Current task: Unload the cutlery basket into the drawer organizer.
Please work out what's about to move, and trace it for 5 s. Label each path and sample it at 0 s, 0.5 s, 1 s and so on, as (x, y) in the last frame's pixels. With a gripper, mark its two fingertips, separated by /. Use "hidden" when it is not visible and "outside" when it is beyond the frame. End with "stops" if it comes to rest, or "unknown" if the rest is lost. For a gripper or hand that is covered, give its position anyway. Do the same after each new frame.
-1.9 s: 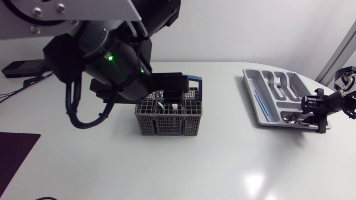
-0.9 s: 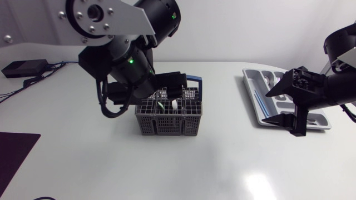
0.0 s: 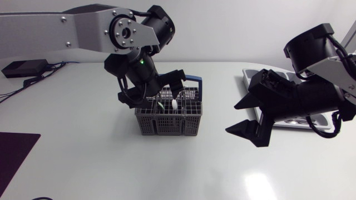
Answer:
robot's left gripper: (149, 110)/(175, 101) (149, 109)/(172, 100) (154, 108)/(171, 99) (157, 105)/(170, 99) (154, 111)/(167, 105) (155, 111)/(164, 106) (157, 109)/(163, 106) (159, 107)/(163, 105) (162, 105)/(163, 105) (161, 102)/(162, 101) (160, 103)/(160, 103)
robot's right gripper: (225, 133)/(235, 109) (212, 130)/(224, 107) (205, 130)/(218, 107) (202, 130)/(215, 108) (201, 131)/(214, 108) (200, 131)/(213, 108) (200, 133)/(213, 110) (200, 133)/(213, 110) (200, 133)/(213, 110) (199, 135)/(211, 112) (197, 137)/(210, 113)

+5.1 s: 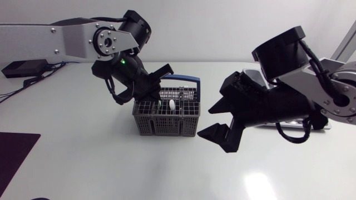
green plastic spoon: (159, 106) (158, 102) (157, 97) (163, 96) (174, 97) (185, 99) (192, 104) (195, 110) (224, 113) (261, 113) (284, 112)
robot's left gripper: (159, 103)/(160, 103) (159, 97)/(160, 97) (155, 88)/(155, 87) (157, 83)/(158, 82) (180, 93)/(181, 92) (187, 96)/(187, 96) (187, 98)/(187, 97) (184, 105)/(198, 90) (161, 103)/(183, 87) (155, 110)/(178, 99) (152, 108)/(176, 99)
robot's right gripper: (197, 137)/(209, 113) (195, 139)/(208, 114) (196, 139)/(208, 115) (198, 136)/(213, 110) (186, 126)/(201, 100) (184, 114)/(193, 100) (186, 108)/(188, 105) (188, 111)/(188, 110) (219, 116)/(219, 116) (256, 115)/(256, 115) (281, 115)/(281, 115)

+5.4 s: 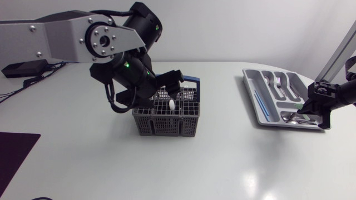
green plastic spoon: (303, 112) (306, 115) (304, 119) (304, 119) (304, 119) (304, 119) hidden hidden hidden hidden hidden
robot's left gripper: (152, 109)/(176, 102) (152, 104)/(179, 101) (153, 96)/(184, 98) (148, 90)/(181, 92) (143, 87)/(175, 89) (135, 87)/(165, 87) (139, 95)/(166, 94) (142, 102)/(167, 101) (145, 101)/(169, 100) (154, 107)/(177, 107) (161, 106)/(180, 106)
robot's right gripper: (297, 114)/(297, 114) (304, 118)/(304, 118) (308, 125)/(308, 118) (310, 121)/(315, 104) (305, 118)/(312, 99) (288, 132)/(293, 112) (263, 146)/(268, 124) (240, 148)/(246, 123) (219, 149)/(226, 123) (207, 148)/(215, 123) (205, 150)/(213, 126)

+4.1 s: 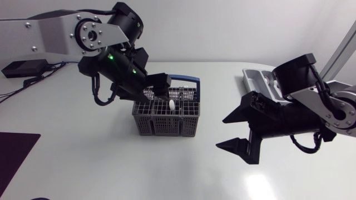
white plastic spoon: (172, 112) (172, 112) (172, 112) (172, 112) (172, 112) (172, 112) (172, 112) (171, 111) (170, 105) (170, 100) (170, 95)
robot's left gripper: (147, 104)/(170, 103) (155, 107)/(178, 106) (162, 105)/(181, 105) (167, 105)/(182, 106) (169, 107)/(179, 108) (169, 108)/(175, 109) (170, 110)/(173, 110) (172, 108)/(173, 108) (170, 100)/(171, 100) (169, 95)/(170, 95) (168, 88)/(169, 88)
robot's right gripper: (215, 148)/(223, 123) (206, 149)/(214, 124) (205, 150)/(213, 125) (205, 153)/(212, 128) (204, 152)/(212, 127) (203, 153)/(211, 128) (204, 154)/(211, 129) stops

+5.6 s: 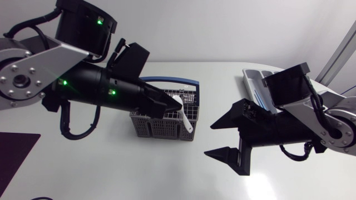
white plastic spoon: (183, 114) (205, 138) (203, 141) (202, 143) (212, 135) (238, 120) (268, 110) (292, 105) (302, 109) (307, 111) (306, 116)
robot's left gripper: (181, 113)/(181, 113) (201, 137)/(202, 138) (202, 139)/(203, 140) (201, 141)/(202, 142) (174, 125)/(196, 141) (151, 112)/(178, 122) (131, 107)/(160, 113) (116, 105)/(146, 109) (111, 103)/(141, 106) (108, 105)/(139, 109) (101, 105)/(132, 110)
robot's right gripper: (203, 156)/(211, 129) (198, 158)/(202, 132) (199, 150)/(200, 140) (197, 147)/(198, 146) (204, 139)/(204, 139) (234, 121)/(234, 120) (263, 114)/(264, 114) (289, 106)/(289, 106) (298, 110)/(299, 110) (305, 115)/(305, 114) (304, 122)/(312, 106)

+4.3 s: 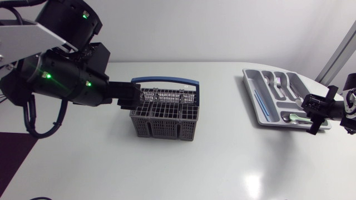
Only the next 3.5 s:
white plastic spoon: (307, 109) (307, 114) (306, 119) (306, 122) stops
robot's left gripper: (110, 105)/(140, 108) (105, 106)/(136, 110) (93, 108)/(124, 113) (78, 112)/(108, 118) (64, 118)/(94, 124) (59, 120)/(90, 127) (53, 121)/(84, 128) (49, 123)/(80, 127)
robot's right gripper: (303, 111)/(303, 111) (305, 119)/(309, 109) (302, 119)/(314, 99) (285, 101)/(308, 83) (276, 96)/(304, 81) (279, 99)/(315, 85) (281, 112)/(318, 104) (280, 123)/(312, 122)

